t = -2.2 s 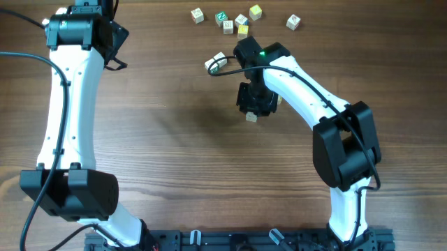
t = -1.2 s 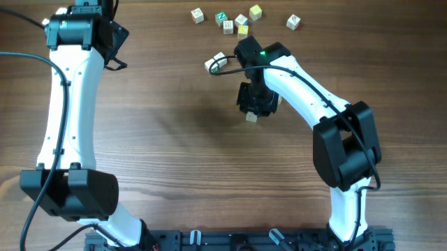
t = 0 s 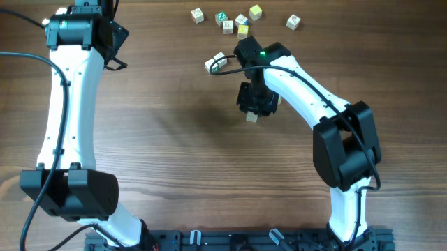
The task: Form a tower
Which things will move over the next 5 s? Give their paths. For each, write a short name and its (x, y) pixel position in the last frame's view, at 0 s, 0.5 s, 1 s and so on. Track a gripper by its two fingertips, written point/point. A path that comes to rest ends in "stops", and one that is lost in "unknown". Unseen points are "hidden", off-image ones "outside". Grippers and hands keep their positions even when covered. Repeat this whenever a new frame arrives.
yellow-topped wooden block: (276, 98) (276, 98) (276, 98) (276, 98) (276, 98) (278, 98) (281, 101) (284, 91) (262, 83) hidden hidden
robot's right gripper: (248, 112)/(258, 114) (247, 111)/(260, 114) (238, 108)/(269, 116) (297, 38)/(328, 60) (272, 68)/(300, 84) (267, 91)/(289, 98) (276, 98)/(291, 100) (280, 93)/(288, 95) (245, 86)/(254, 88) (296, 88)/(308, 92) (246, 91)/(256, 95)

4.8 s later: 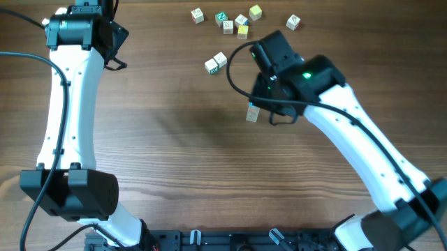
yellow-topped wooden block: hidden hidden (260, 73) (258, 84) (253, 101) hidden hidden hidden hidden hidden hidden
robot's right gripper: (260, 97)/(270, 101) (247, 88)/(257, 92) (259, 67)/(268, 71) (254, 80)/(262, 83) (249, 99)/(257, 101) (291, 62)/(300, 65) (287, 84)/(298, 88) (289, 72)/(306, 80) (291, 84)/(298, 87) (277, 73)/(288, 77) (248, 91)/(258, 94)

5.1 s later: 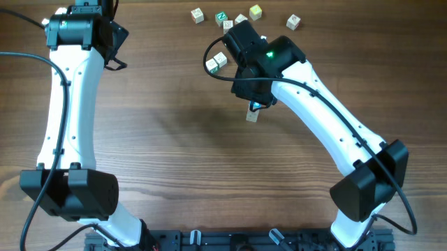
robot's right gripper: (248, 91)/(257, 94) (250, 101)/(260, 104) (248, 98)/(258, 101) (250, 98)/(259, 100) stops

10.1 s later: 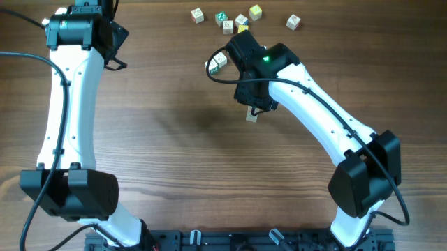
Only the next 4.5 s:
robot's right gripper: (249, 99)/(261, 102) (245, 97)/(265, 103) (236, 94)/(269, 105) (240, 97)/(263, 106) (241, 98)/(261, 106) (244, 101)/(260, 107) (246, 102)/(260, 107) (248, 104)/(260, 108) (248, 104)/(260, 108) (236, 99)/(268, 110)

